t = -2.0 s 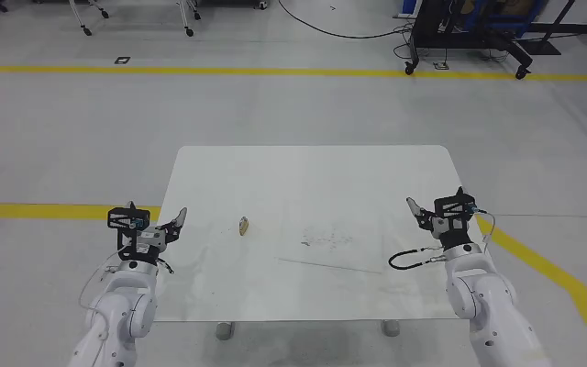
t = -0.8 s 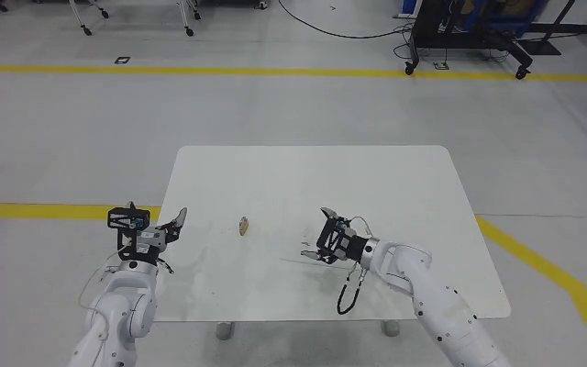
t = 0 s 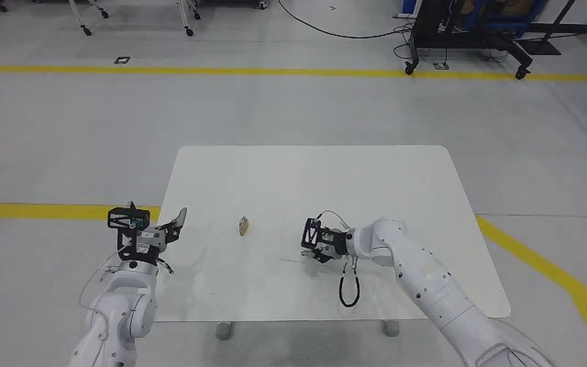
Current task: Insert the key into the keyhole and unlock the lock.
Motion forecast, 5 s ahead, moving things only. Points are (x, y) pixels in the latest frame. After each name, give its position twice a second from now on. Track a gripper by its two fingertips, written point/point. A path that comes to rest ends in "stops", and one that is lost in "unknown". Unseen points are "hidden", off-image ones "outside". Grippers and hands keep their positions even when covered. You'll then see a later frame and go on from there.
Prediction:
small silver key: hidden (305, 235) (304, 234) (303, 232) (303, 230) (299, 228) (295, 227) (291, 228) (288, 232) (281, 221) (284, 229)
robot's left gripper: (133, 204)/(192, 211) (133, 204)/(192, 211) (133, 204)/(192, 211) (133, 204)/(192, 211) (228, 210)/(238, 204) (262, 223)/(262, 220) (279, 225)/(280, 230) (287, 231)/(287, 234) (290, 235)/(290, 235) (286, 229)/(286, 229) (275, 218)/(275, 218)
robot's right gripper: (301, 256)/(306, 236) (303, 234)/(303, 234) (300, 237)/(300, 236) (309, 228)/(309, 227) (305, 227)/(305, 227) (298, 232)/(298, 231) (298, 221)/(298, 221) (292, 224)/(292, 224) (289, 228)/(289, 228) (286, 230)/(286, 226) (297, 238)/(295, 221)

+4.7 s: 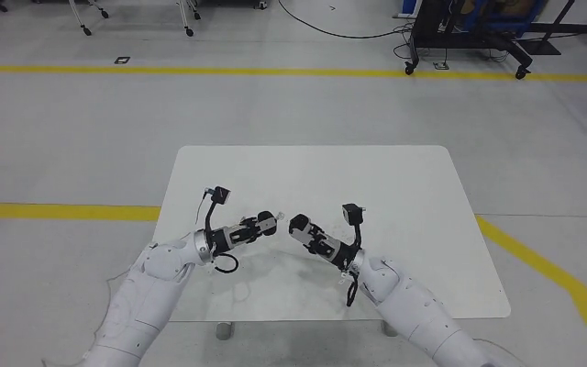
small silver key: (278, 217) (288, 238) (297, 259) (297, 264) (297, 265) (296, 265) (307, 244) (341, 202) (361, 178) stops
robot's left gripper: (277, 220)/(277, 220) (280, 226)/(280, 226) (295, 261)/(295, 261) (296, 266)/(296, 267) (295, 266)/(295, 266) (295, 266)/(295, 267) (291, 258)/(292, 262) (236, 200)/(249, 227) (223, 214)/(254, 238) (233, 214)/(259, 232) (247, 222)/(248, 223)
robot's right gripper: (293, 233)/(291, 221) (293, 241)/(295, 223) (314, 244)/(309, 239) (302, 259)/(301, 258) (300, 263)/(299, 261) (296, 266)/(295, 264) (300, 256)/(300, 256) (346, 204)/(346, 203) (365, 180)/(364, 180) stops

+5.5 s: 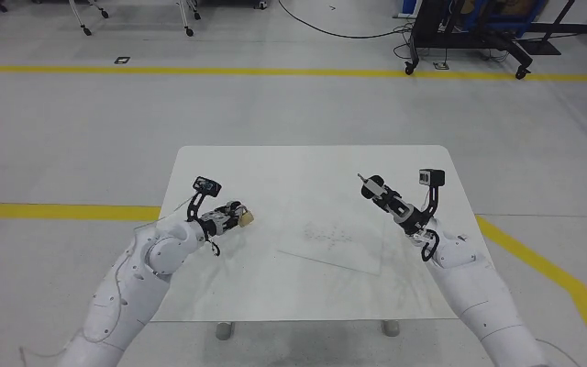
small silver key: (361, 178) (348, 181) (334, 183) (321, 184) (301, 191) (288, 202) (283, 205) (282, 203) (282, 201) (282, 203) (281, 218)
brass padlock: (244, 217) (242, 198) (244, 193) (258, 192) (271, 191) (270, 192) (271, 192) (272, 192) (272, 192) (270, 193) (270, 198)
robot's left gripper: (245, 209)/(246, 209) (242, 193)/(242, 193) (235, 173)/(235, 172) (268, 184)/(268, 184) (273, 186)/(273, 185) (270, 182)/(270, 182) (272, 185)/(272, 184) (272, 185)/(272, 185) (274, 186)/(274, 186) (269, 183)/(269, 182) (274, 190)/(274, 190)
robot's right gripper: (365, 180)/(364, 180) (364, 180)/(364, 180) (333, 183)/(333, 183) (317, 187)/(317, 187) (310, 189)/(310, 189) (285, 207)/(286, 207) (283, 204)/(283, 204) (282, 202)/(282, 202) (279, 201)/(279, 201) (278, 204)/(278, 204) (279, 224)/(279, 224)

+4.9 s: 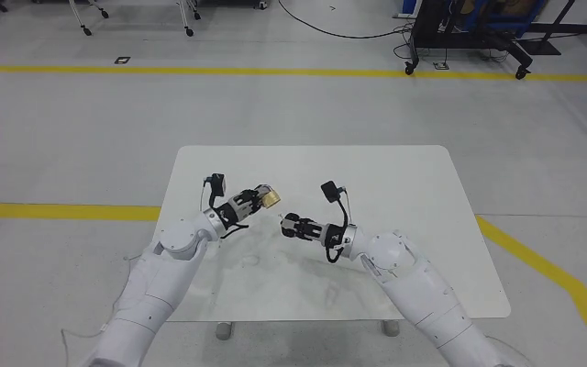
small silver key: (282, 218) (280, 216) (283, 214) (283, 213) (283, 213) (283, 211) (282, 207) (281, 204) stops
brass padlock: (269, 196) (275, 204) (276, 204) (277, 204) (277, 205) (276, 203) (273, 200) (270, 198) stops
robot's left gripper: (271, 187)/(271, 187) (279, 194)/(279, 194) (279, 196)/(279, 196) (278, 195)/(278, 194) (279, 196)/(279, 195) (281, 197)/(281, 197) (276, 193)/(276, 192) stops
robot's right gripper: (280, 221)/(280, 222) (278, 221)/(278, 221) (282, 216)/(282, 216) (282, 216)/(282, 217) (283, 215)/(283, 215) (282, 214)/(283, 214) (281, 205)/(289, 212) (291, 190)/(296, 196) (280, 194)/(279, 192) stops

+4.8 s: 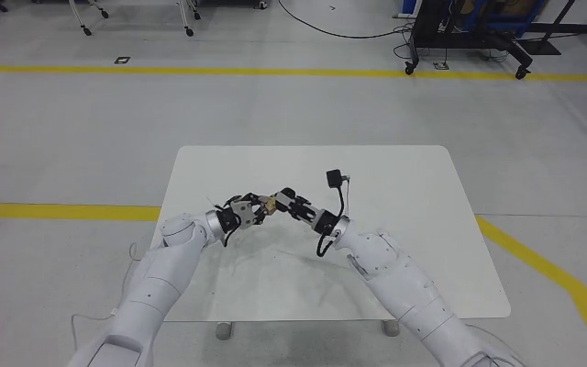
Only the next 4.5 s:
small silver key: (278, 204) (275, 199) (273, 201) (278, 205) (282, 208) (284, 207) (286, 202) (288, 200) (306, 220) (312, 234)
brass padlock: (269, 203) (267, 195) (267, 195) (271, 199) (274, 202) (276, 201) (276, 196) (280, 193) (299, 211) (307, 224)
robot's left gripper: (279, 197)/(279, 197) (273, 188)/(273, 187) (269, 187)/(269, 187) (274, 191)/(274, 191) (278, 195)/(278, 194) (278, 195)/(278, 195) (278, 191)/(278, 191) (276, 189)/(276, 189) (294, 203)/(294, 203) (304, 219)/(305, 218)
robot's right gripper: (276, 194)/(277, 194) (275, 190)/(282, 191) (265, 213)/(294, 181) (279, 224)/(287, 201) (280, 214)/(283, 205) (284, 206)/(284, 206) (283, 204)/(283, 203) (280, 207)/(290, 198) (334, 186)/(368, 167) (335, 186)/(369, 167)

